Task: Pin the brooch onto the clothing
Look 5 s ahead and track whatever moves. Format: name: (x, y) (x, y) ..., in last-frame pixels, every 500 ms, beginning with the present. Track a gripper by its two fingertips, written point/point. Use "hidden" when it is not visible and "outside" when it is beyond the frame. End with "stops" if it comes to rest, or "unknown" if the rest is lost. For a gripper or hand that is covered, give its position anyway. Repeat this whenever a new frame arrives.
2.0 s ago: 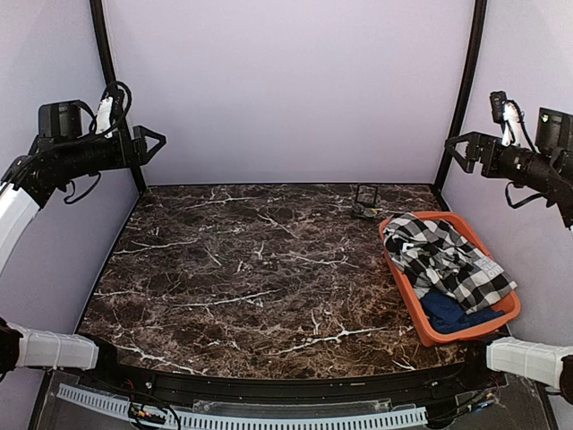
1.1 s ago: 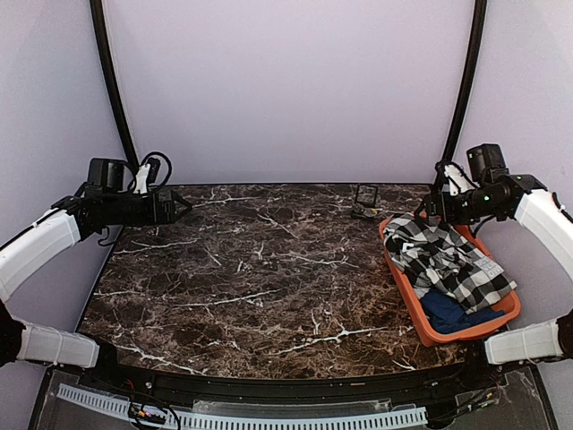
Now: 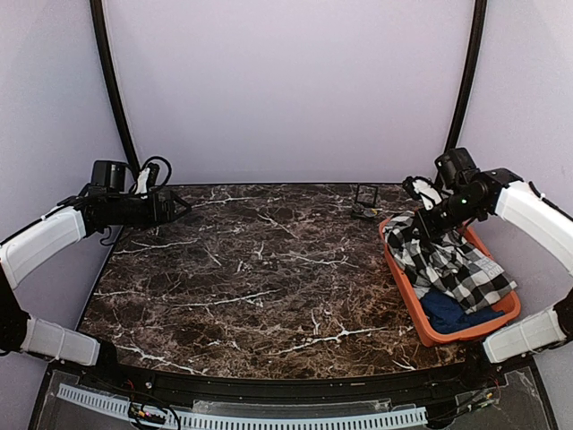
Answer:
black and white plaid shirt: (446, 262) (349, 173) (303, 242) (319, 269) (324, 283) (325, 290) (324, 291) (321, 289) (317, 287) (271, 255) (269, 269)
robot's left gripper: (167, 216)/(190, 208) (169, 209)/(190, 202) (160, 193)/(179, 187) (187, 251)/(202, 243) (228, 276)/(245, 269) (267, 282)/(273, 271) (267, 286)/(273, 277) (278, 281)/(278, 281) (271, 242)/(271, 242) (244, 195)/(244, 195) (240, 238)/(241, 239)
robot's right gripper: (409, 234)/(410, 233) (370, 105)/(371, 104) (295, 131)/(295, 131) (303, 212)/(304, 211) (327, 225)/(327, 225) (331, 236)/(331, 235) (331, 234)/(332, 233) (332, 234)/(332, 233) (336, 248)/(342, 223) (328, 213)/(336, 171) (287, 241)/(284, 196)

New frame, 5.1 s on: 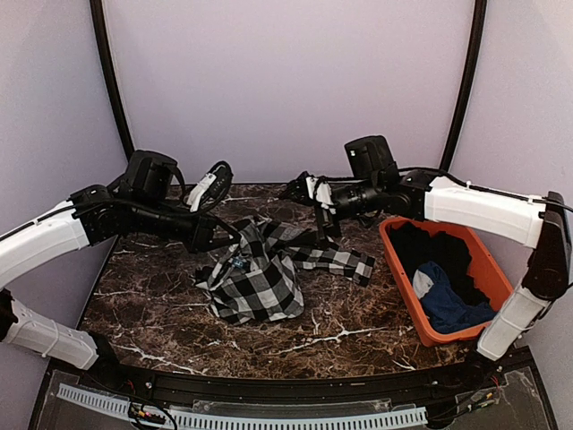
black and white plaid shirt: (269, 271) (269, 273) (269, 276) (272, 279) (289, 276) (295, 274) (285, 249) (270, 214) (255, 186) (242, 195) (252, 235)
robot's left gripper: (239, 238)/(239, 238) (236, 247)/(237, 248) (235, 249)/(236, 250) (192, 215)/(212, 235) (207, 235)/(226, 258) (226, 256)/(238, 277) (242, 261)/(243, 262) (183, 128)/(184, 128) (165, 103)/(166, 103) (138, 104)/(138, 105) (149, 114)/(150, 114)
robot's right gripper: (286, 246)/(279, 200) (263, 254)/(248, 215) (253, 249)/(251, 244) (284, 235)/(284, 234) (302, 206)/(302, 205) (304, 198)/(304, 197) (307, 193)/(307, 192) (316, 122)/(317, 122) (308, 93)/(308, 92) (313, 97)/(314, 96) (301, 82)/(301, 82)

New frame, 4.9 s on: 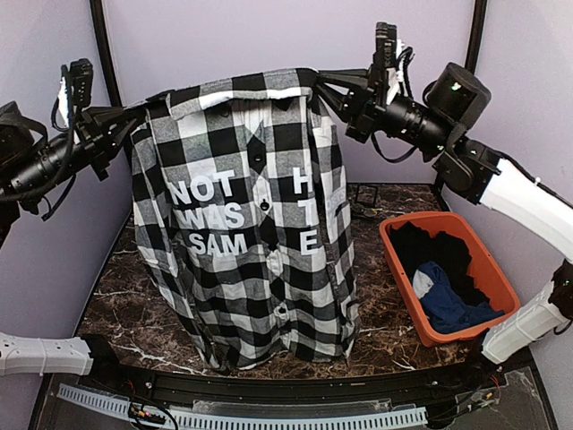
black and white plaid shirt: (248, 221) (260, 271) (257, 281) (252, 276) (239, 279) stops
robot's left gripper: (144, 110)/(145, 110) (180, 201)/(180, 202) (185, 207)/(186, 207) (178, 204)/(179, 204) (140, 221)/(162, 223) (143, 202)/(172, 196) (190, 221)/(218, 225) (191, 223)/(218, 229) (191, 207)/(216, 218) (211, 225)/(227, 242) (205, 221)/(219, 237)
robot's right gripper: (308, 77)/(308, 77) (275, 174)/(276, 174) (270, 180)/(270, 180) (264, 178)/(264, 178) (274, 184)/(292, 173) (262, 201)/(281, 182) (252, 279)/(270, 257) (261, 306)/(276, 283) (262, 310)/(277, 288) (263, 312)/(277, 290) (266, 315)/(280, 294)

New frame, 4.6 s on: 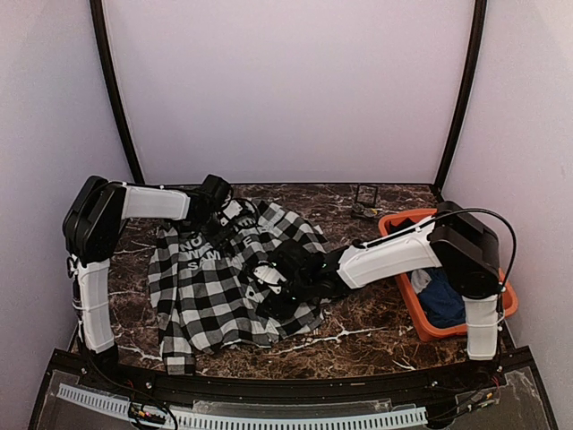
robot's left gripper: (210, 225)/(224, 242) (206, 222)/(218, 237) (213, 232)/(213, 232) (209, 205)/(210, 206) (178, 186)/(191, 198) (174, 177)/(201, 190) (188, 211)/(218, 214) (199, 230)/(226, 221) (207, 231)/(231, 219) stops
robot's right gripper: (264, 312)/(278, 291) (267, 316)/(280, 295) (269, 316)/(277, 303) (278, 318)/(280, 313) (288, 326)/(290, 320) (288, 311)/(298, 285) (329, 199)/(354, 186) (343, 198)/(364, 192) (355, 195)/(377, 192) (357, 188)/(385, 190) (354, 188)/(381, 193)

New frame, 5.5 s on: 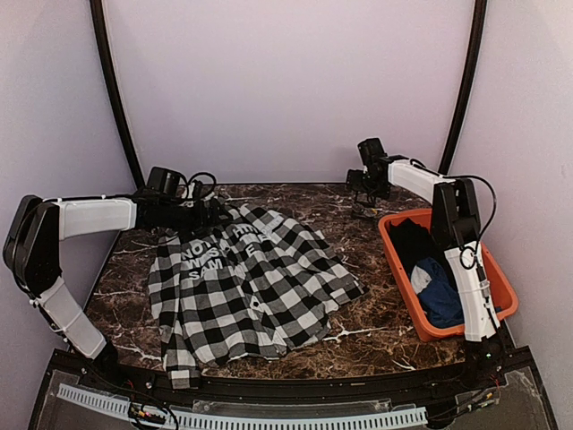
small black hinged display box: (365, 202) (360, 204) (354, 206) stops
small round brooch: (358, 211) (354, 212) (348, 213) (345, 214) (345, 214) (345, 214) hidden hidden hidden hidden hidden
robot's right gripper: (352, 186)/(379, 192) (345, 187)/(372, 193) (337, 188)/(363, 192) (336, 198)/(365, 200) (337, 197)/(363, 192) (331, 206)/(352, 199) (333, 214)/(352, 207) (332, 215)/(351, 208) (332, 212)/(351, 205) (334, 212)/(348, 208) (337, 209)/(347, 206)

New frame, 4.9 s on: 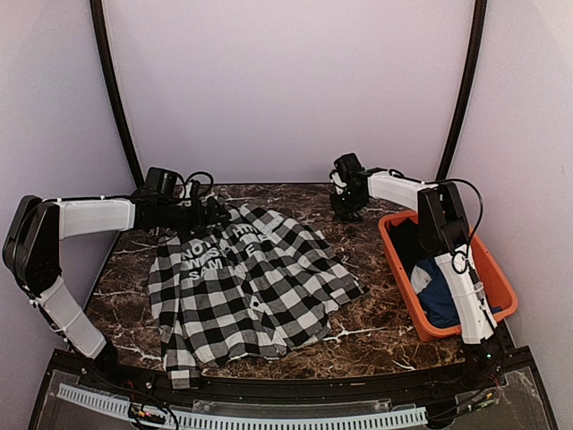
small round brooch: hidden hidden (345, 214) hidden hidden hidden hidden (325, 188) (289, 207) (277, 214) (274, 217)
robot's left gripper: (208, 230)/(230, 216) (208, 230)/(230, 216) (208, 230)/(230, 216) (209, 230)/(230, 216) (209, 230)/(230, 216) (209, 230)/(230, 216) (209, 230)/(230, 216) (210, 213)/(230, 205) (227, 187)/(232, 214) (238, 209)/(232, 245) (257, 204)/(250, 238)
robot's right gripper: (337, 210)/(347, 207) (333, 192)/(348, 188) (333, 208)/(351, 202) (334, 212)/(352, 207) (335, 216)/(352, 212) (339, 215)/(350, 212) (338, 212)/(349, 209) (324, 184)/(335, 179) (286, 216)/(287, 210) (285, 221)/(276, 218) (275, 229)/(267, 229)

